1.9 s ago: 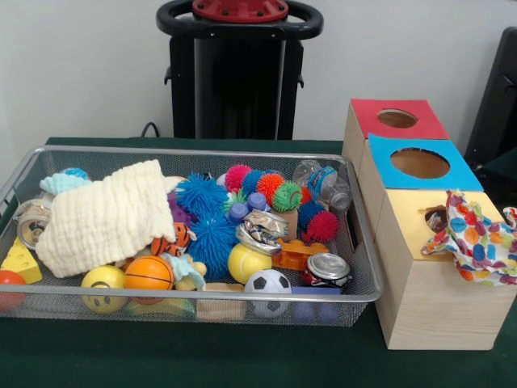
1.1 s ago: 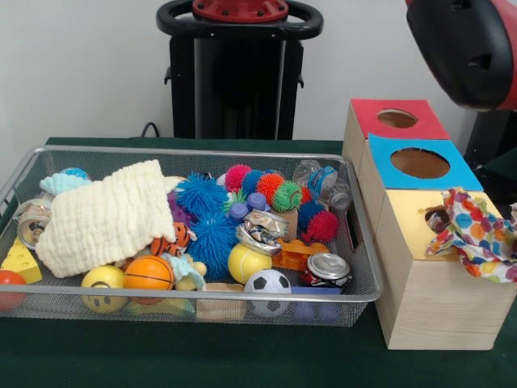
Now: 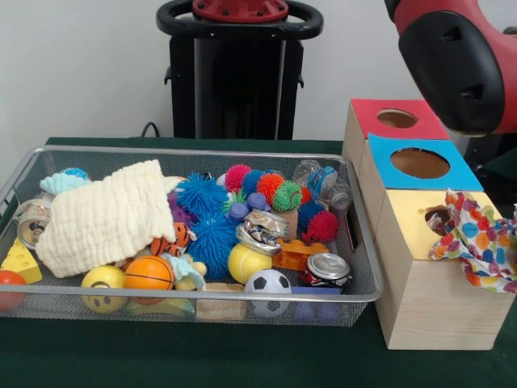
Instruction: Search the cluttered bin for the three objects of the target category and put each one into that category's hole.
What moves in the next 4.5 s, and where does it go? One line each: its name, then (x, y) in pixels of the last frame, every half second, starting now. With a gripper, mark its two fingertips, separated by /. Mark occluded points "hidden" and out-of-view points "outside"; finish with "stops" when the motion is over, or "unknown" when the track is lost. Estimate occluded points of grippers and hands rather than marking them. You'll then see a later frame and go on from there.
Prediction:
gripper: outside outside outside outside outside outside outside outside outside outside/(510, 252)

